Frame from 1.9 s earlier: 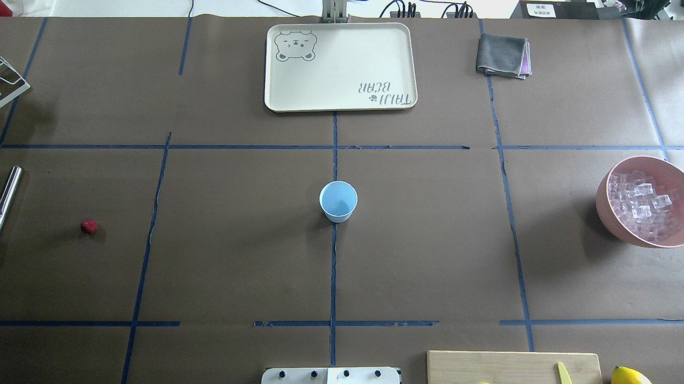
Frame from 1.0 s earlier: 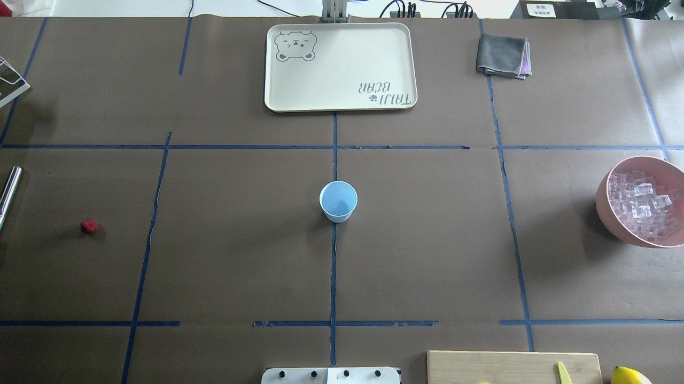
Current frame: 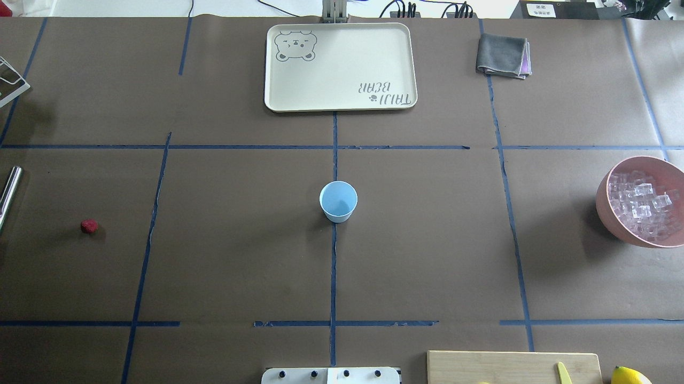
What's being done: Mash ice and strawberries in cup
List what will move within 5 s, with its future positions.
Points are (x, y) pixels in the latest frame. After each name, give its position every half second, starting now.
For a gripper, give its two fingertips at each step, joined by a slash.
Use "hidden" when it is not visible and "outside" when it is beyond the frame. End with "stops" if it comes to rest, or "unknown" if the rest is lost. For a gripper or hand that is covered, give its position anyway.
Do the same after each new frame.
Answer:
clear ice cube: (641, 211) (641, 211) (641, 211) (641, 211) (641, 211) (641, 211) (641, 211) (641, 211) (641, 211) (653, 203) (610, 159)
robot's right gripper: outside outside (662, 178)/outside (642, 194)/(683, 197) (631, 205)/(667, 205) (626, 207)/(658, 206) (625, 208)/(654, 208) (626, 211)/(653, 211) (627, 213)/(647, 212) (640, 202)/(650, 202) (616, 160)/(627, 160)

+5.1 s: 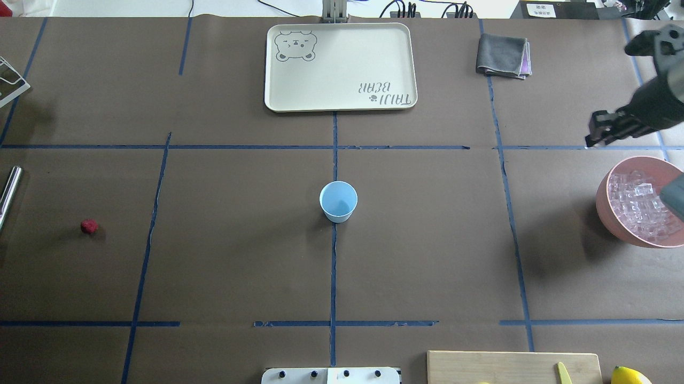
clear ice cube: (594, 145) (483, 148) (375, 151) (351, 170) (338, 191) (336, 194) (337, 202) stops
robot's right gripper: (590, 146)/(601, 145) (475, 122)/(485, 122) (373, 150)/(384, 151) (333, 174)/(343, 174) (329, 190)/(339, 190) (327, 189)/(342, 190) (314, 187)/(354, 187) (322, 166)/(367, 169) (396, 142)/(442, 149) (514, 151)/(562, 152) (617, 175)/(663, 171)

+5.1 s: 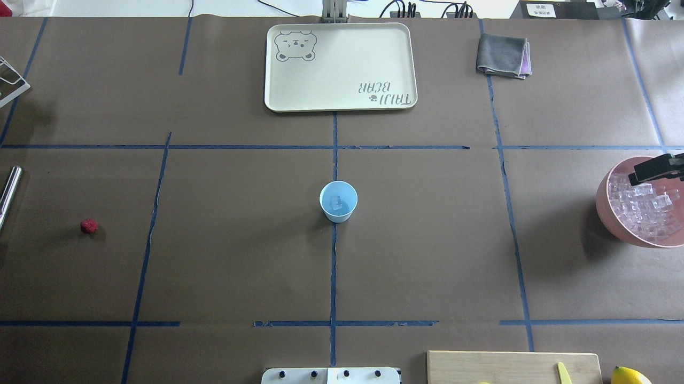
clear ice cube: (662, 201) (662, 201) (662, 201) (662, 201) (662, 201) (662, 201) (662, 201) (662, 202) (662, 205) (673, 204) (654, 179)
robot's right gripper: (630, 181)/(675, 176) (635, 188)/(678, 185) (641, 194)/(678, 192) (644, 197)/(677, 194) (645, 199)/(677, 197) (647, 202)/(677, 200) (646, 203)/(675, 201) (644, 204)/(673, 202) (651, 206)/(665, 205) (662, 204)/(672, 203) (663, 182)/(675, 181)

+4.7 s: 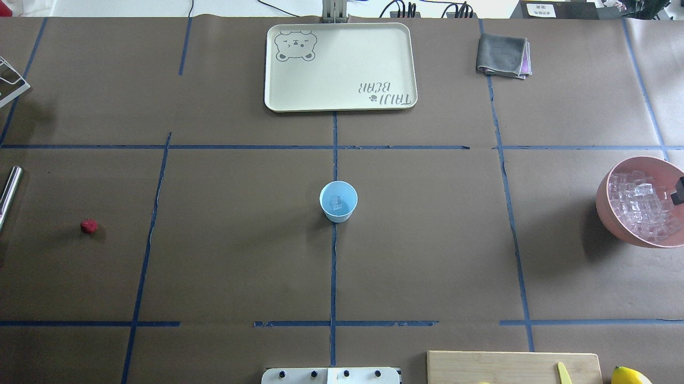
clear ice cube: (681, 203) (632, 160) (495, 165) (386, 180) (342, 193) (336, 193) (338, 198) (342, 205) stops
robot's right gripper: (671, 200)/(682, 200) (627, 157)/(640, 156) (479, 157)/(492, 157) (370, 186)/(381, 187) (333, 193)/(343, 194) (330, 193)/(340, 194) (325, 192)/(345, 194) (322, 192)/(349, 194) (315, 190)/(354, 193) (315, 183)/(360, 187) (401, 157)/(450, 161)

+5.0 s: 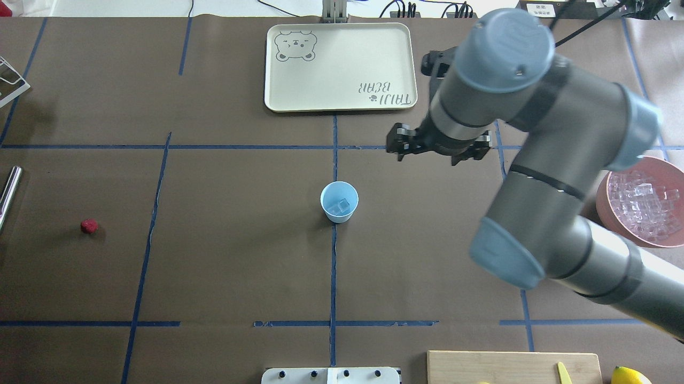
clear ice cube: (643, 190) (643, 190) (643, 190) (643, 190) (643, 190) (643, 190) (644, 191) (649, 188) (655, 181) (648, 165) (563, 144)
robot's right gripper: (402, 157)/(450, 161) (544, 149)/(595, 149) (609, 169)/(656, 168) (623, 188)/(666, 187) (625, 192)/(667, 191) (625, 192)/(662, 191) (630, 194)/(654, 193) (632, 194)/(653, 194) (638, 188)/(648, 188) (649, 167)/(659, 168) (560, 136)/(571, 137)

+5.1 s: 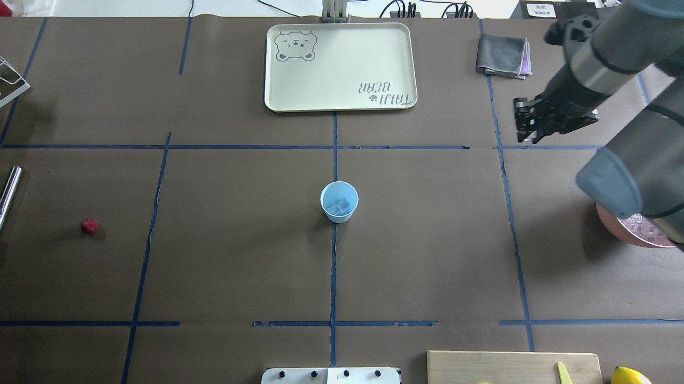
clear ice cube: (527, 140) (418, 177) (354, 197) (341, 196) (337, 195) (336, 196) (336, 198) (338, 200) stops
robot's right gripper: (519, 140)/(530, 141) (405, 180)/(416, 181) (349, 196)/(359, 197) (336, 195)/(347, 196) (333, 194)/(343, 195) (331, 194)/(342, 194) (325, 192)/(340, 193) (321, 191)/(345, 193) (311, 185)/(355, 188) (327, 169)/(371, 172) (410, 148)/(454, 141)

